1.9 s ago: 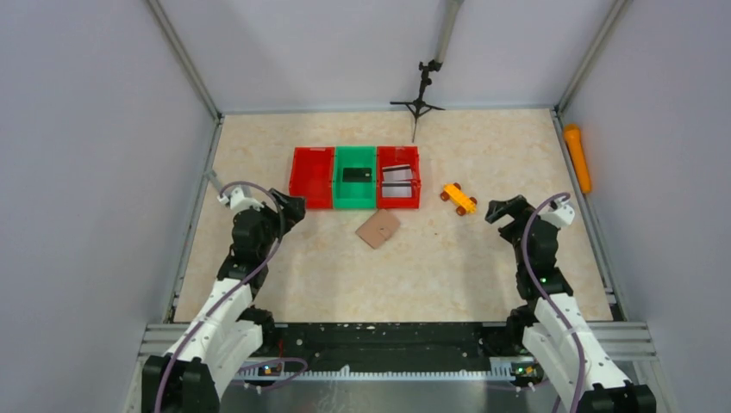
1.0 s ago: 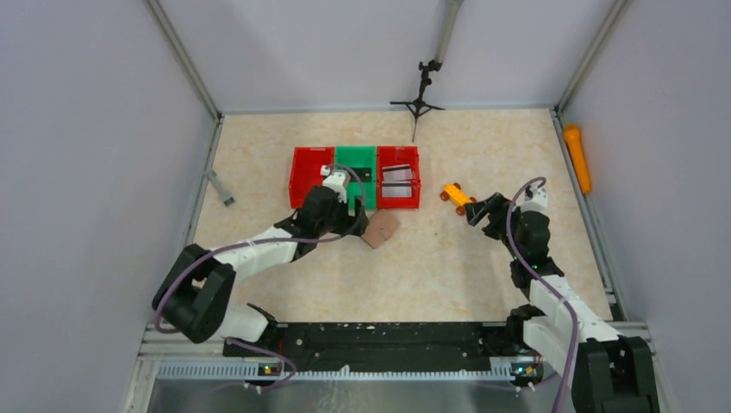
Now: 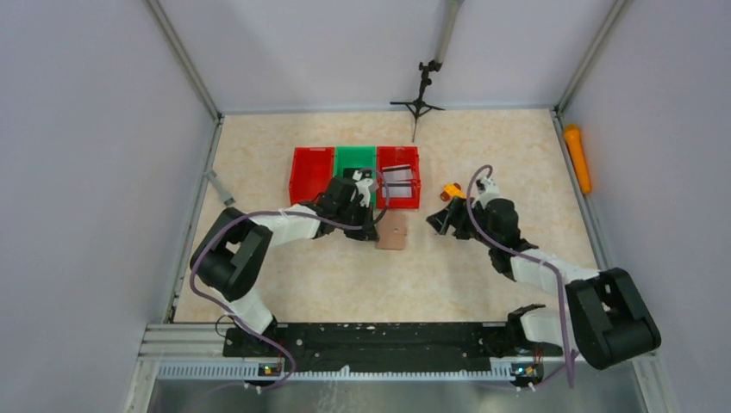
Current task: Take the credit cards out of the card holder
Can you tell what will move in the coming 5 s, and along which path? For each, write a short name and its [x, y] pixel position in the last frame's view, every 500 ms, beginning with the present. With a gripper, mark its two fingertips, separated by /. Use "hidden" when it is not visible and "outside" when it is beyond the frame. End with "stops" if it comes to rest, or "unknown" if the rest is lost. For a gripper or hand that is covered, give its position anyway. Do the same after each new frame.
robot's right gripper: [427, 218]/[447, 220] [398, 227]/[418, 224] [390, 231]/[409, 226] [396, 228]/[404, 226] [408, 223]/[409, 222] [405, 223]/[418, 221] [409, 226]/[412, 226] [406, 229]/[415, 228] [401, 238]/[415, 236] [405, 237]/[405, 237] [412, 226]/[413, 226]

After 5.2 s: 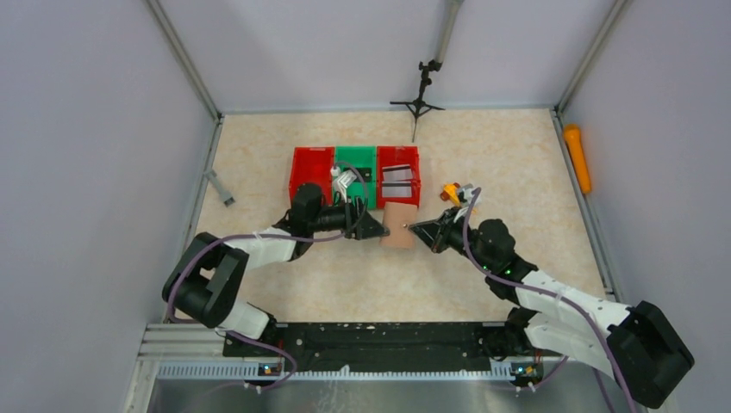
brown leather card holder: [399, 226] [392, 227] [383, 227] [387, 232] [382, 227] [384, 229] stops
robot's left gripper: [381, 229]/[389, 231] [389, 230]/[389, 230] [379, 230]/[379, 230] [384, 237]/[385, 238] [378, 231]/[378, 231] [379, 232]/[379, 232] [383, 233]/[383, 233] [370, 227]/[383, 230] [362, 227]/[382, 231] [361, 231]/[380, 234] [354, 227]/[373, 228]
robot's right gripper: [412, 225]/[412, 225] [401, 227]/[414, 222] [391, 234]/[411, 228] [389, 235]/[405, 230] [402, 223]/[414, 222] [406, 228]/[428, 224] [398, 234]/[409, 230] [406, 226]/[406, 226] [402, 230]/[402, 230] [406, 230]/[406, 230] [422, 232]/[422, 232]

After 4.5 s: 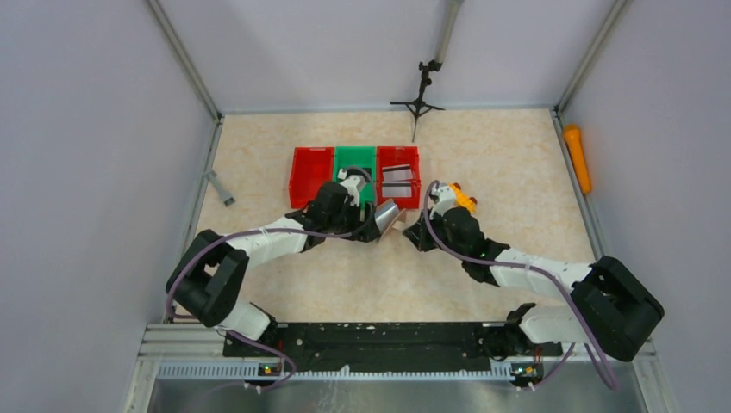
brown leather card holder: [388, 221] [387, 225] [386, 229] [379, 228] [376, 227] [378, 228] [383, 228] [388, 227] [391, 216] [393, 201] [393, 205]
robot's left gripper: [361, 231]/[380, 234] [354, 227]/[373, 228] [359, 233]/[373, 232] [364, 234]/[371, 233] [364, 234]/[375, 234] [366, 235]/[382, 234] [368, 237]/[383, 237] [365, 234]/[380, 235] [357, 224]/[370, 223] [368, 216]/[372, 215] [374, 217]/[371, 213]
robot's right gripper: [405, 230]/[406, 230] [421, 232]/[422, 232] [425, 234]/[426, 234] [404, 234]/[423, 232] [388, 236]/[411, 230] [382, 238]/[406, 230] [396, 226]/[402, 225] [401, 228]/[401, 228] [405, 218]/[405, 218] [405, 200]/[405, 200] [399, 201]/[399, 201]

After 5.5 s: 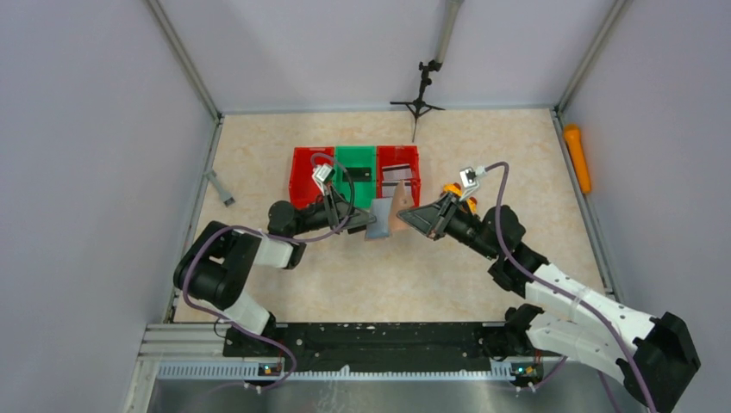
brown leather card holder: [389, 213] [392, 217] [395, 220] [402, 229] [407, 237] [407, 245] [408, 248] stops
robot's left gripper: [379, 221]/[375, 217] [378, 221]/[377, 218] [380, 222]/[380, 222] [387, 231]/[389, 231] [393, 241]/[394, 241] [394, 244]/[396, 244] [394, 246]/[397, 246] [391, 252]/[393, 252] stops
robot's right gripper: [399, 212]/[399, 212] [406, 218]/[406, 218] [404, 225]/[413, 226] [391, 251]/[412, 250] [388, 251]/[411, 249] [386, 252]/[408, 250] [393, 253]/[405, 253] [404, 255]/[419, 256] [410, 247]/[434, 247] [387, 260]/[411, 256] [384, 263]/[406, 259]

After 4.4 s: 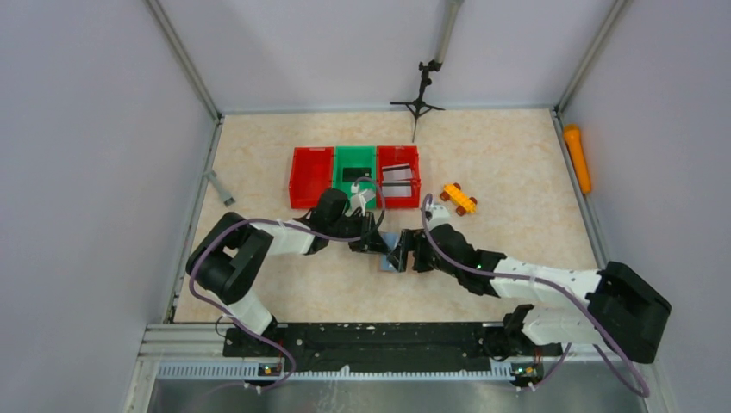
robot's right gripper: [388, 257]/[412, 253] [385, 263]/[406, 259] [383, 259]/[401, 256] [388, 258]/[399, 257] [401, 260]/[411, 259] [421, 252]/[450, 250] [400, 245]/[413, 243] [410, 256]/[413, 256] [409, 250]/[415, 251] [404, 247]/[413, 247] [400, 246]/[409, 246]

